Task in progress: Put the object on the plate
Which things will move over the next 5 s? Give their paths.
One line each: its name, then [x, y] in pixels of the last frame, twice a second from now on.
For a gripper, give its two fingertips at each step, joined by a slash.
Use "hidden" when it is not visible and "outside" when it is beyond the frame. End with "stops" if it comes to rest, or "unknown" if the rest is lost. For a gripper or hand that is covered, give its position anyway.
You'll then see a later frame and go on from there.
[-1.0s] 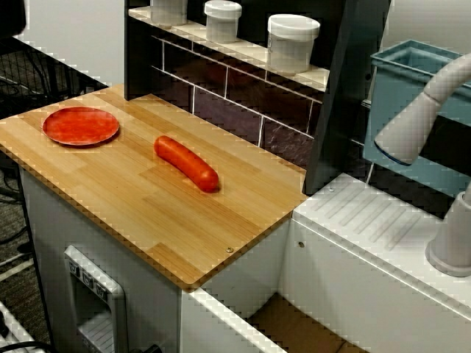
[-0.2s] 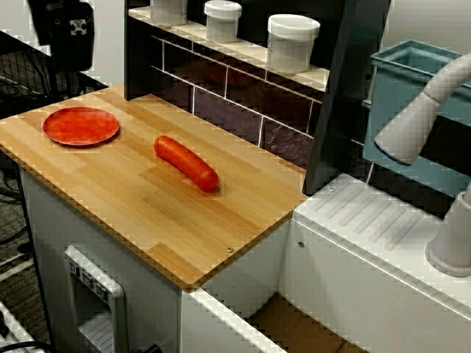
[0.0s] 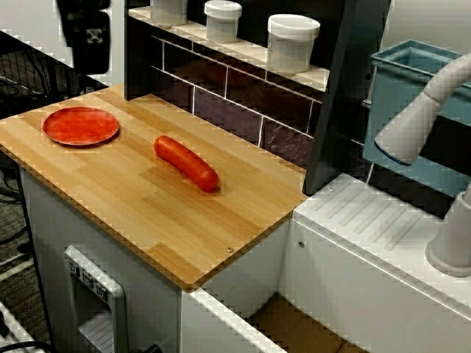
red sausage: [187, 163] [187, 163] [187, 163] [187, 163] [187, 163] [187, 163] [187, 163] [183, 164] [180, 165] [176, 167] [150, 118]
black robot gripper: [93, 73]/[87, 63] [111, 81]/[127, 71] [116, 90]/[141, 79] [136, 111]/[160, 95] [154, 136]/[178, 115] [157, 144]/[181, 123] [160, 153]/[183, 132] [162, 162]/[182, 143] [164, 171]/[180, 154] [166, 180]/[178, 165] [142, 133]/[151, 120]

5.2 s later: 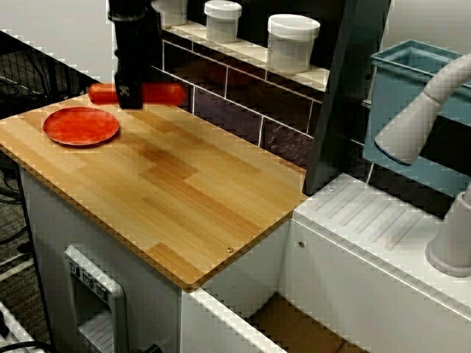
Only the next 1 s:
red sausage: [137, 93] [117, 101] [98, 109]
black robot gripper: [130, 108]/[138, 96] [109, 113]/[116, 102] [88, 119]/[95, 108]

